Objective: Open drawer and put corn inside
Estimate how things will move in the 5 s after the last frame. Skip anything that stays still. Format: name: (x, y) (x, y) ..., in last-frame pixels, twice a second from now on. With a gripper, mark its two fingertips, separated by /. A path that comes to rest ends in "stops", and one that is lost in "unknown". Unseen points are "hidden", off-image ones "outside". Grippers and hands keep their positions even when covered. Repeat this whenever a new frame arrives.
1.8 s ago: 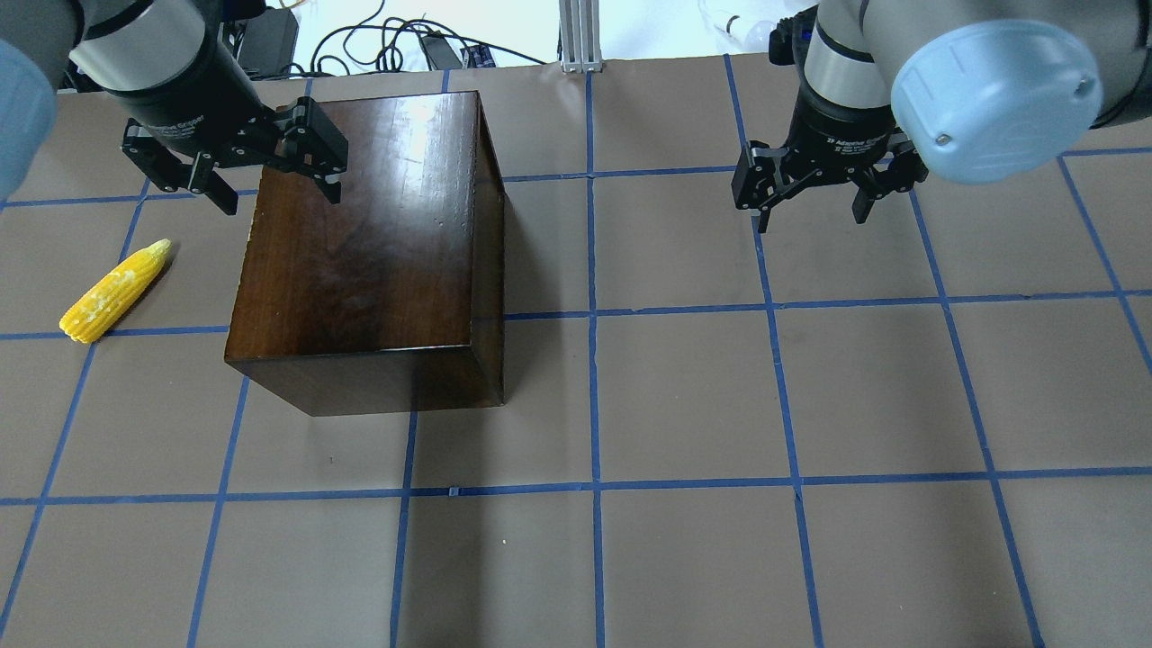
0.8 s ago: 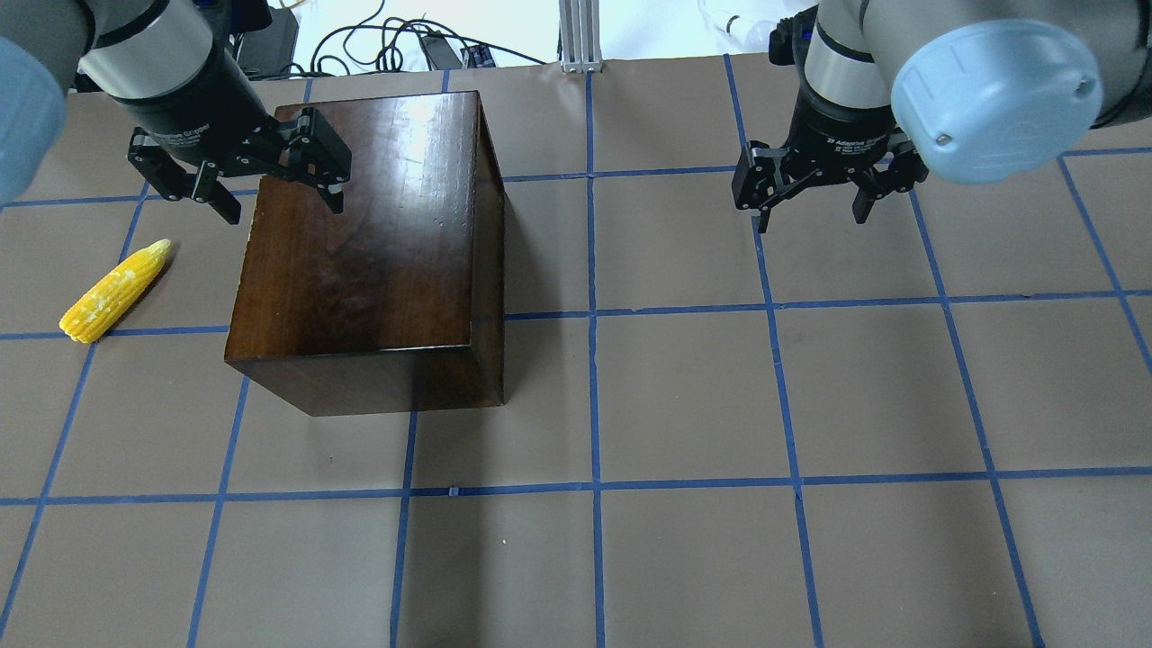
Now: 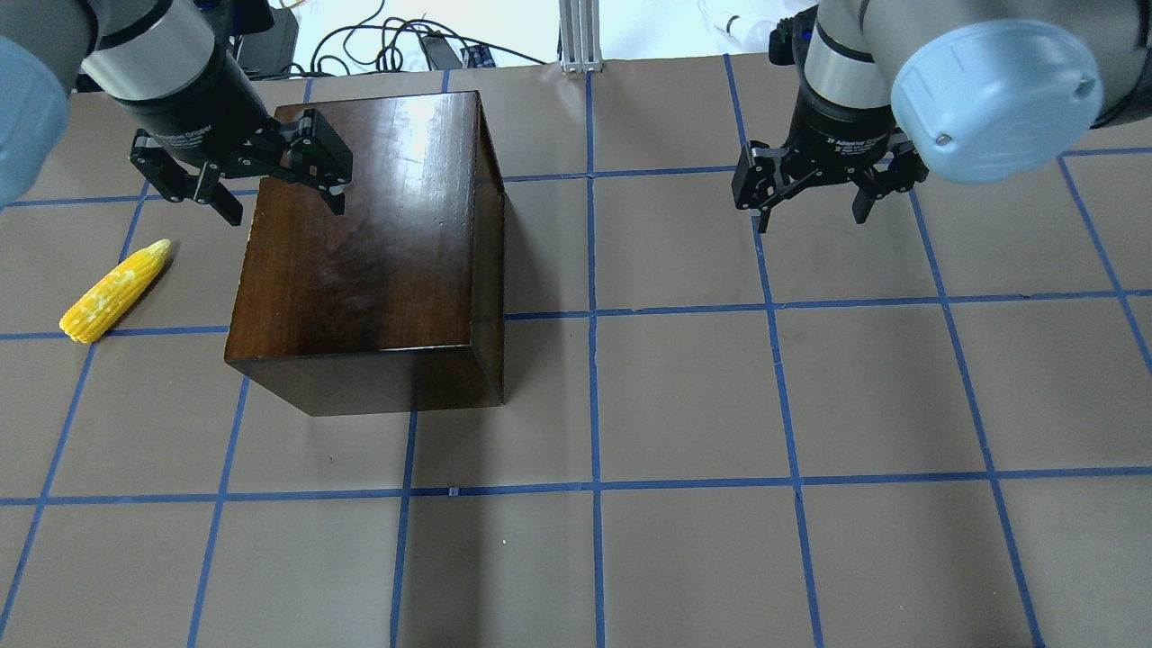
robot's left gripper: (245, 218)/(339, 207) (238, 213)/(332, 202) (186, 208)/(280, 195) (132, 216)/(212, 198) (124, 232)/(192, 216) (154, 240)/(213, 221) (174, 249)/(228, 231) (202, 262)/(253, 243) (208, 263)/(258, 246) (213, 268)/(262, 251) (219, 275)/(267, 257)

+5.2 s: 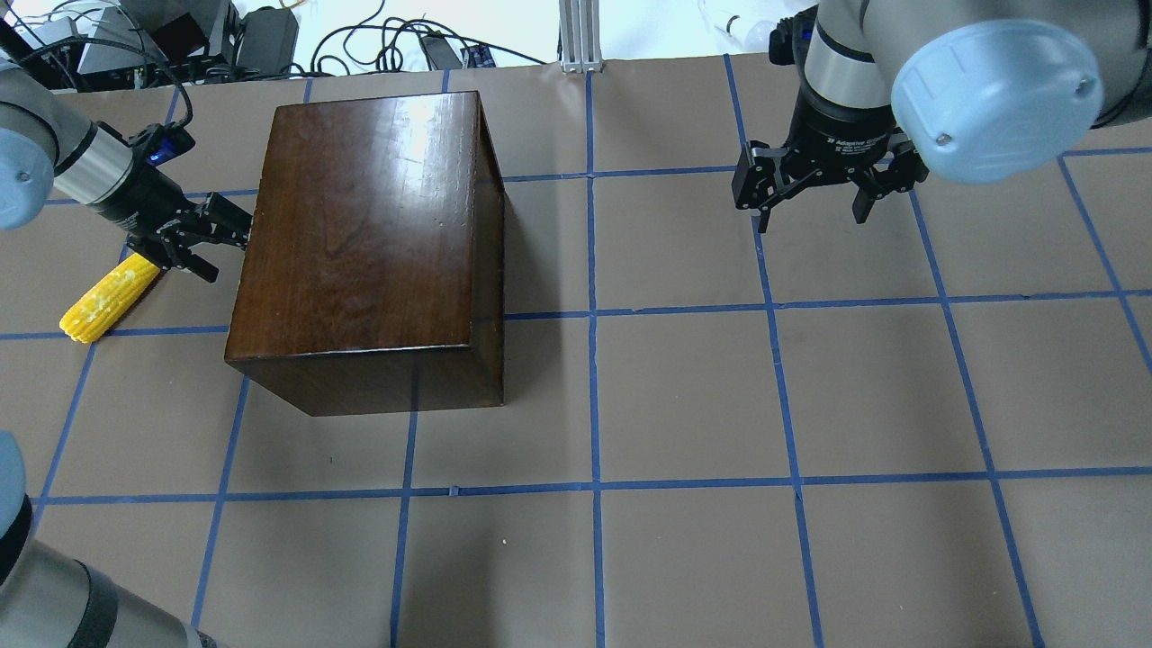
wooden drawer with metal handle: (342, 247) (342, 247) (329, 248) (311, 250) (291, 252) (271, 253) (259, 255) (252, 256) stops
robot's left gripper: (220, 276)/(268, 258) (222, 278)/(270, 261) (209, 279)/(257, 262) (185, 283)/(232, 265) (162, 289)/(209, 269) (145, 292)/(191, 271) (128, 297)/(174, 276) (117, 300)/(164, 279) (89, 293)/(140, 274) (35, 289)/(93, 285) (30, 283)/(82, 299)

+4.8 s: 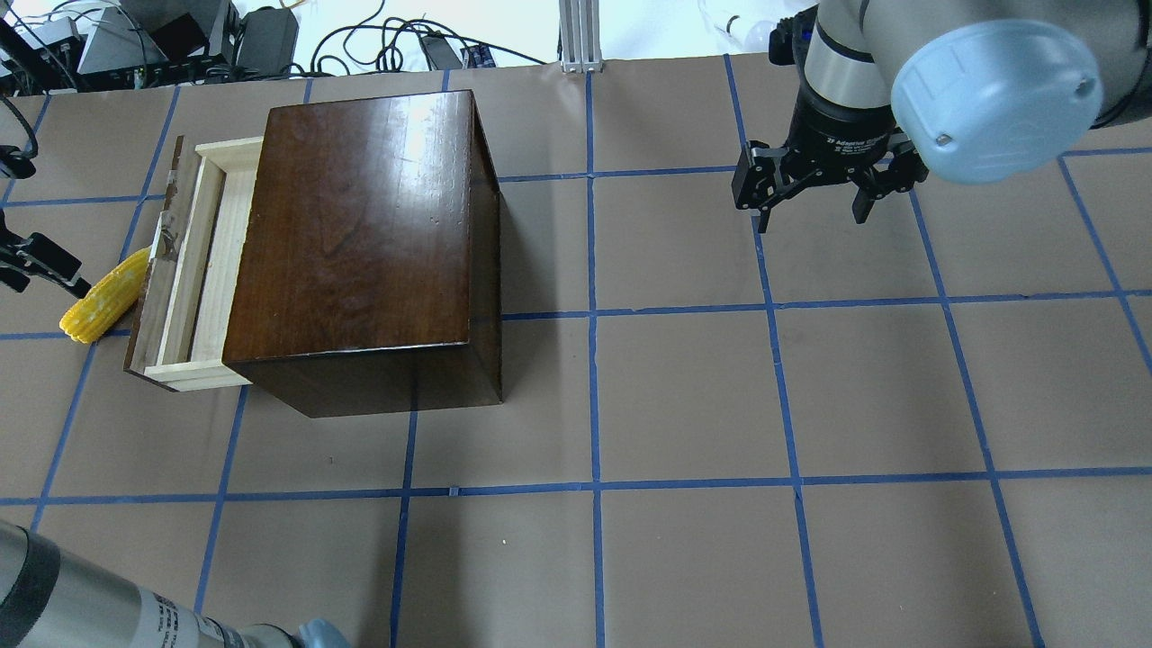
yellow corn cob: (115, 292) (115, 292) (115, 292) (115, 292) (115, 292) (95, 275) (71, 255) (47, 235) (74, 198) (102, 164) (155, 201)
robot's left gripper: (28, 286)/(84, 292) (44, 285)/(92, 305) (73, 288)/(112, 313) (84, 293)/(119, 318) (99, 302)/(119, 316) (103, 304)/(114, 312) (86, 290)/(98, 299) (32, 251)/(46, 261) (33, 205)/(51, 212) (98, 194)/(121, 195) (153, 230)/(175, 226)

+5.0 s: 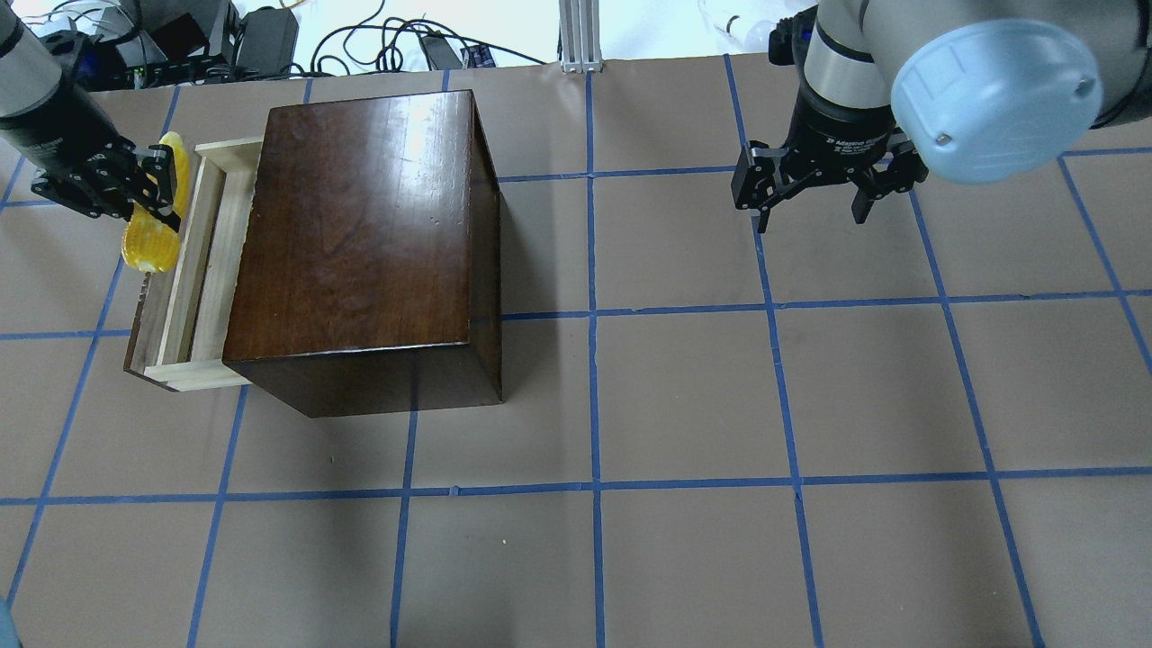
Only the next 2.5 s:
yellow corn cob: (158, 203) (191, 238) (205, 261) (208, 274) stops
robot's left gripper: (155, 233)/(177, 229) (191, 266)/(211, 263) (183, 269)/(229, 263) (155, 241)/(220, 234) (180, 192)/(265, 186) (220, 192)/(316, 193)

